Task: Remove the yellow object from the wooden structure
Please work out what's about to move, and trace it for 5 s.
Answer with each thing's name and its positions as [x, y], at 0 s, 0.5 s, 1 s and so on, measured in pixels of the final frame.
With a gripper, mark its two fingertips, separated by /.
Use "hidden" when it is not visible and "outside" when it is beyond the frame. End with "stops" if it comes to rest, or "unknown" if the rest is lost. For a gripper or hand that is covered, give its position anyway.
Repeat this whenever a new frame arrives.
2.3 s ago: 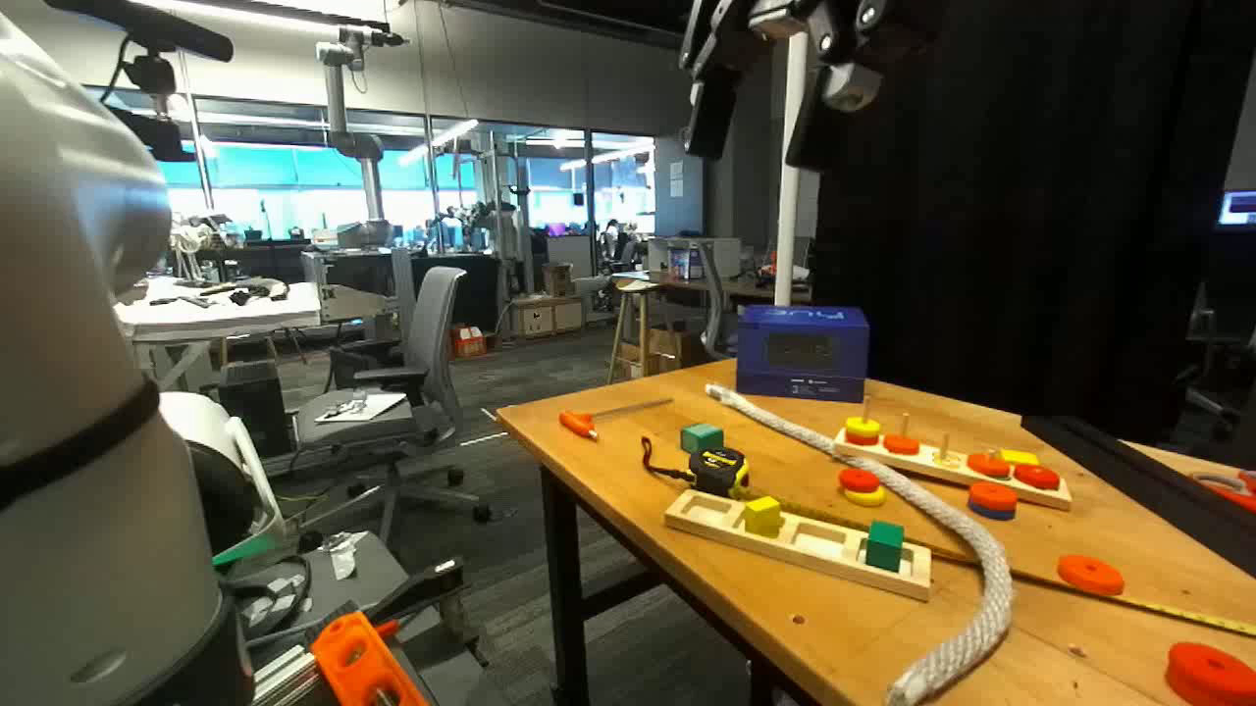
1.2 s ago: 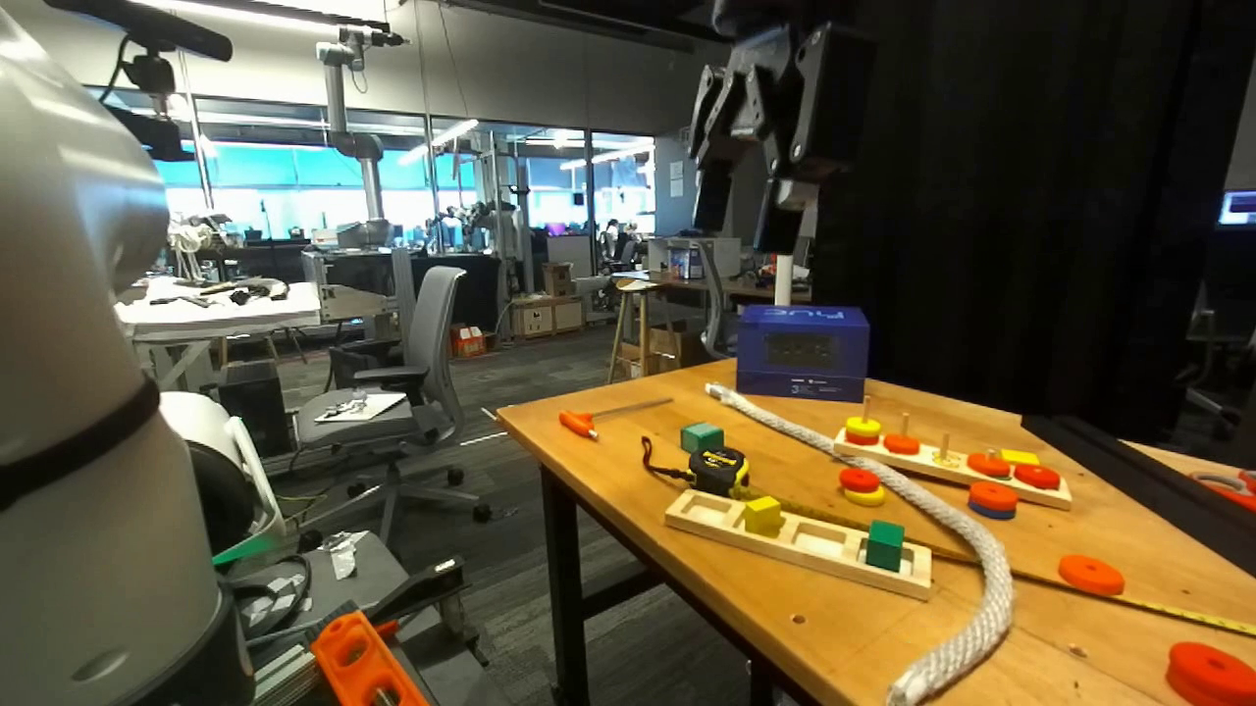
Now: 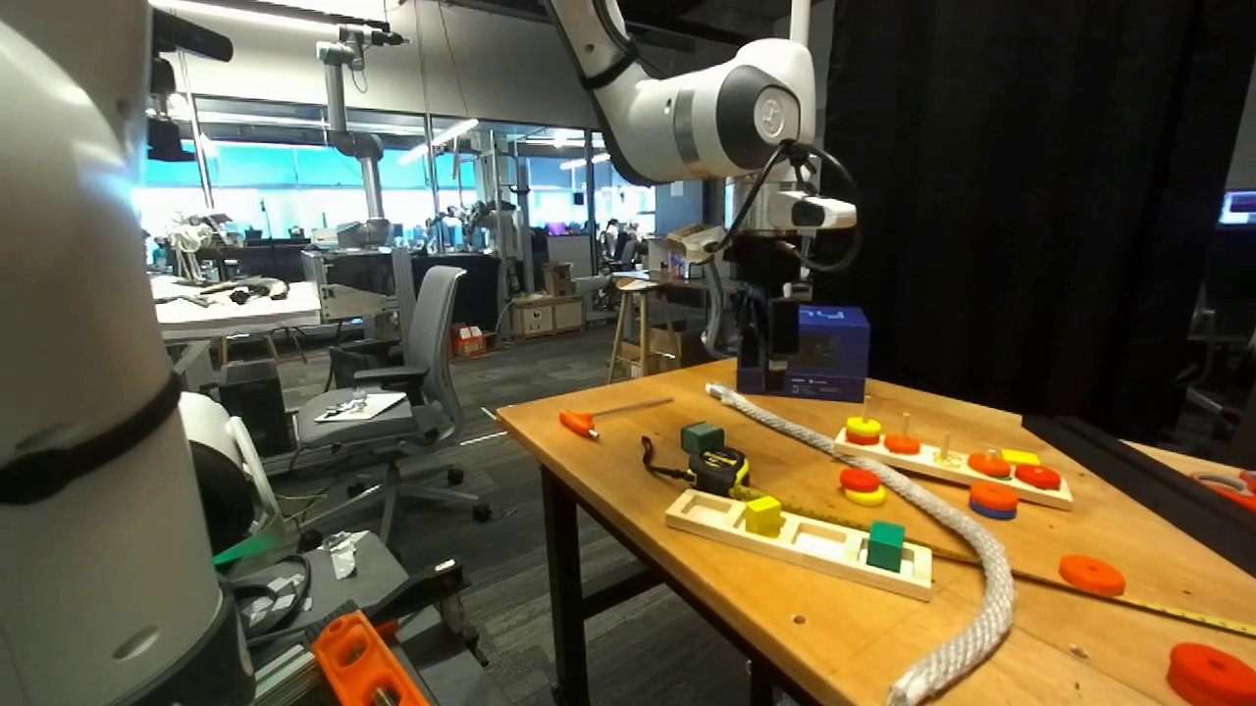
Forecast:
gripper: [773, 389]/[749, 367] [831, 405]/[814, 382] [858, 422]/[850, 397] [869, 438]/[865, 412] [875, 434]/[871, 408] [881, 438]/[879, 423] [883, 436]/[881, 425] [883, 431]/[881, 420] [886, 426]/[883, 415] [889, 423]/[886, 411] [889, 436]/[886, 424]

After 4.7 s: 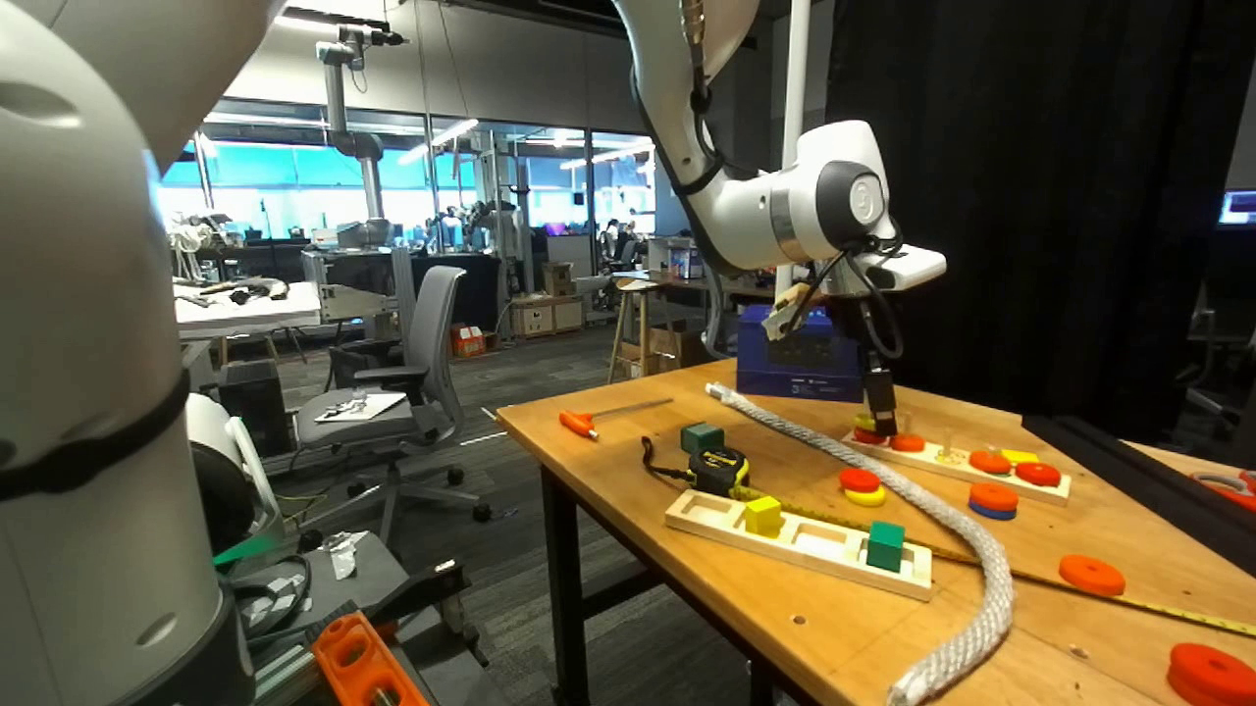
yellow ring: [871, 422] [871, 423] [866, 420] [858, 410] [853, 404] [849, 400] [830, 427] [819, 446] [820, 449] stops
wooden peg board: [952, 463] [953, 463] [945, 459] [931, 456] stops
red ring: [869, 435] [871, 437] [865, 432] [854, 427] [850, 424] [848, 422] [848, 422] [848, 422] hidden hidden hidden
orange ring: [907, 441] [908, 441] [900, 440] [888, 435] stops
orange ring: [989, 461] [991, 463] [981, 459] [965, 454] [959, 452] stops
red ring: [1038, 473] [1040, 473] [1028, 469] [1010, 466] [1002, 463] stops
gripper: [888, 432]/[885, 420] [889, 436]/[886, 423] [883, 432]/[880, 419] [872, 420]/[869, 407] [868, 399]/[863, 388] [872, 394]/[867, 384] [849, 438]/[841, 430] [843, 455]/[832, 447] [843, 457]/[830, 446] [842, 468]/[814, 444] [841, 468]/[813, 443]

